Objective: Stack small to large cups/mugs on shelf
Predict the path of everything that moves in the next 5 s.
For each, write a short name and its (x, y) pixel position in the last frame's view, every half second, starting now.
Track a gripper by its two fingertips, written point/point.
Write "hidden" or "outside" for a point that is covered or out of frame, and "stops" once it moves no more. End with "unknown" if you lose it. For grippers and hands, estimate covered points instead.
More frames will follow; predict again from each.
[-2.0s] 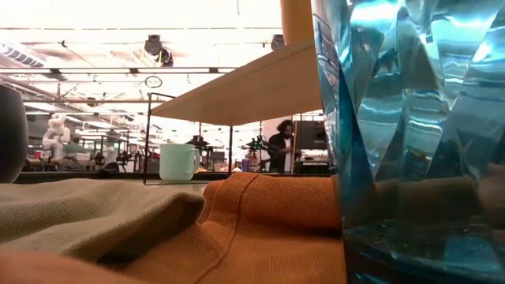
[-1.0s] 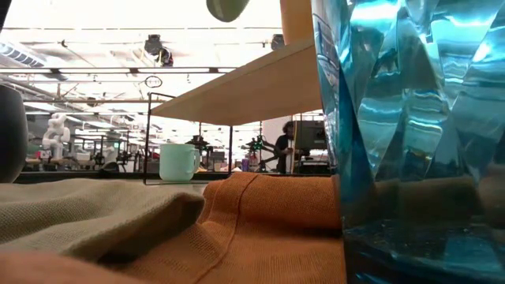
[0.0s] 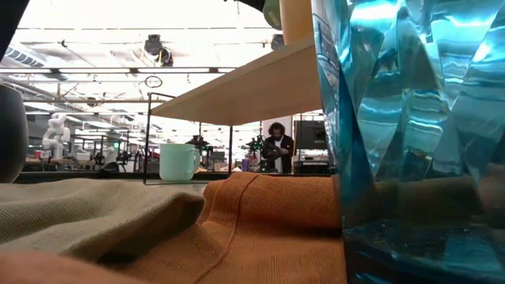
green ribbed cup: (281, 6) hidden hidden hidden hidden hidden (242, 4) (247, 21) (256, 33) (260, 43) (263, 47)
black robot gripper: (288, 0)/(276, 14) outside outside outside outside outside (249, 3)/(238, 16) (255, 17)/(244, 43) (263, 41)/(251, 65) (266, 59)/(253, 76) (266, 64)/(254, 79)

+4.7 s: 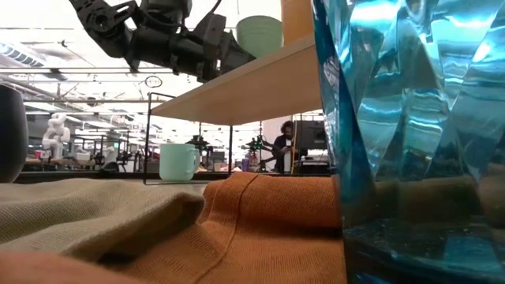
green ribbed cup: (260, 47) (264, 47) (269, 47) (273, 47) stops
black robot gripper: (264, 63)/(252, 79) (267, 64)/(256, 78) (270, 66)/(259, 78) (272, 66)/(260, 77) (272, 67)/(260, 77) (269, 66)/(256, 76) (260, 65)/(244, 75) (224, 44)/(212, 50) (181, 12)/(171, 13) outside outside

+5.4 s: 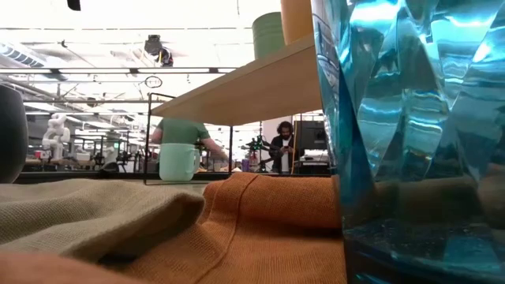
black robot gripper: outside outside outside outside (170, 0)/(146, 13) (166, 65)/(140, 74) (171, 99)/(147, 106) (175, 124)/(152, 129) (174, 135)/(153, 138) (174, 146)/(155, 148) (173, 150)/(163, 151)

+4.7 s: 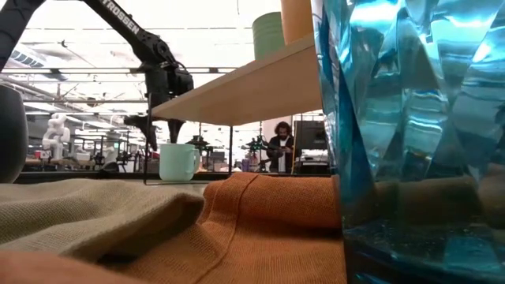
mint green mug: (178, 163) (185, 162) (181, 159) (159, 142) (156, 101) (159, 51) (163, 15) (181, 2) (196, 0) (209, 10) (220, 28)
black robot gripper: (174, 150)/(155, 151) (173, 150)/(168, 151) (170, 146)/(166, 147) (148, 130)/(144, 131) (142, 92)/(138, 93) (142, 43)/(138, 45) (139, 9)/(136, 14) outside outside outside (192, 23)/(187, 30)

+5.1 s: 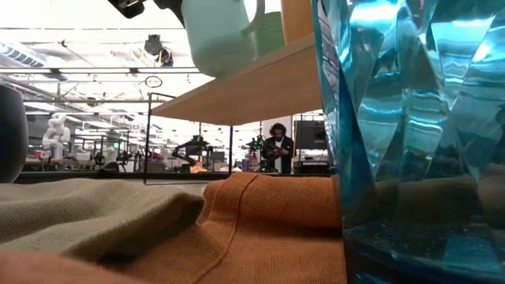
mint green mug: (222, 32) (230, 36) (237, 37) (244, 37) (245, 36) (234, 38) (233, 41) (233, 45) (233, 47) (236, 47) (240, 47)
orange cup: (309, 12) (309, 12) (309, 12) (308, 12) (248, 40) (89, 127) (150, 139) (210, 151) (262, 162) (277, 164) (282, 166)
beige cloth: (87, 221) (87, 221) (87, 221) (87, 221) (81, 213) (64, 189) (73, 198) (83, 206) (91, 213) stops
black robot gripper: (192, 23)/(187, 30) (201, 28)/(196, 35) (209, 30)/(204, 37) (216, 31)/(210, 39) (214, 31)/(209, 38) (203, 30)/(197, 38) (206, 28)/(198, 38) (209, 27)/(200, 37) (212, 25)/(202, 37) (216, 22)/(203, 36) (226, 16)/(205, 35)

